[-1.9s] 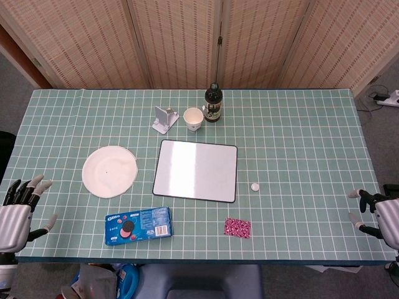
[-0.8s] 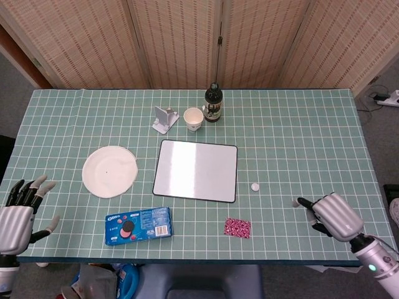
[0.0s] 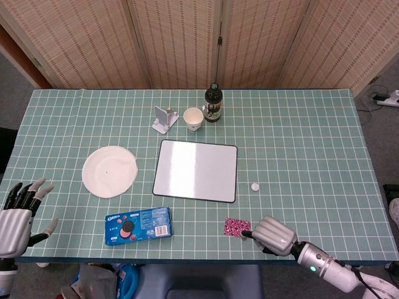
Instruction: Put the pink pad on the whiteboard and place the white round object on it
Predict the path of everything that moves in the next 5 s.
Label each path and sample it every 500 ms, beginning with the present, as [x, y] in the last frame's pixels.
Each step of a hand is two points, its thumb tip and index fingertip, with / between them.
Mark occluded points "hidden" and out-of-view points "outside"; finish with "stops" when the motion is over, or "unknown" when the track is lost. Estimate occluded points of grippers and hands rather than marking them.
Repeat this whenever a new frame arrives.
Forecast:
pink patterned pad: [238, 228] [238, 228] [238, 227] [239, 222] stops
right robot hand: [256, 242]/[243, 239] [255, 242]/[243, 238] [255, 239]/[244, 235] [259, 229]/[249, 225] [259, 216]/[250, 211] [256, 227]/[239, 204] [249, 229]/[235, 207] stops

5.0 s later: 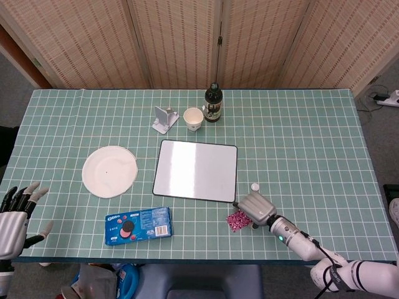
pink patterned pad: [239, 219] [237, 205] [225, 188] [215, 181] stops
small white round object: [255, 187] hidden hidden hidden [255, 187] [255, 187] [255, 187] [255, 187] [253, 185] [240, 181] [225, 178]
left robot hand: [52, 222]/[48, 188] [51, 220]/[47, 188] [50, 220]/[45, 187] [48, 220]/[42, 187] [49, 220]/[43, 186] [50, 220]/[45, 188] [50, 221]/[44, 188] [49, 221]/[44, 188] [48, 221]/[42, 189] [45, 221]/[40, 189] [44, 222]/[39, 189]
right robot hand: [250, 226]/[238, 209] [247, 211]/[235, 195] [234, 195]/[225, 179] [229, 185]/[215, 163] [250, 191]/[239, 172] [262, 198]/[253, 181] [261, 195]/[253, 181] [259, 193]/[252, 181] [256, 191]/[250, 180] [243, 186]/[237, 176] [228, 183]/[221, 173]

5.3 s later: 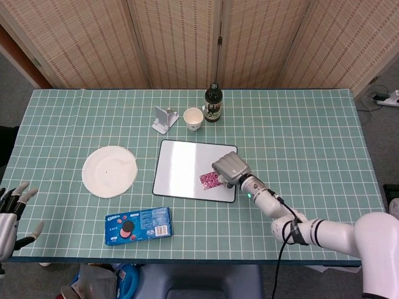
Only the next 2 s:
left robot hand: [43, 222]/[37, 189] [41, 222]/[36, 190] [47, 221]/[41, 188] [55, 216]/[51, 183] [60, 216]/[56, 183]
right robot hand: [224, 184]/[218, 174] [221, 183]/[210, 168] [247, 177]/[235, 156] [307, 177]/[302, 156] [347, 196]/[343, 173]

